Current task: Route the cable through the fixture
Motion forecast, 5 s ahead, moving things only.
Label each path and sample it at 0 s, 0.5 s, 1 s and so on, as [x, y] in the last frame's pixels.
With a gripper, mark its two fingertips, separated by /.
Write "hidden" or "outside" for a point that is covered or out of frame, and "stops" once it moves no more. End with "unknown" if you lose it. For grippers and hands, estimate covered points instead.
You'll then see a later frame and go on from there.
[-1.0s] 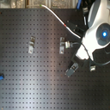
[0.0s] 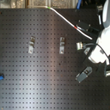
white cable with red and green marks: [81, 32] [80, 31] [76, 28] [75, 28] [75, 28] [76, 27] [76, 26] [76, 25] [78, 25] [80, 24] [80, 24]
robot's right gripper: [95, 45]/[96, 44] [94, 42]/[94, 41] [87, 38]/[87, 37] [85, 38]/[86, 37] [86, 40]/[86, 40] [87, 39]/[88, 39] [88, 36]/[89, 35] [87, 36]/[88, 36] [88, 37]/[89, 36] [90, 35]/[91, 35] [92, 39]/[93, 39]

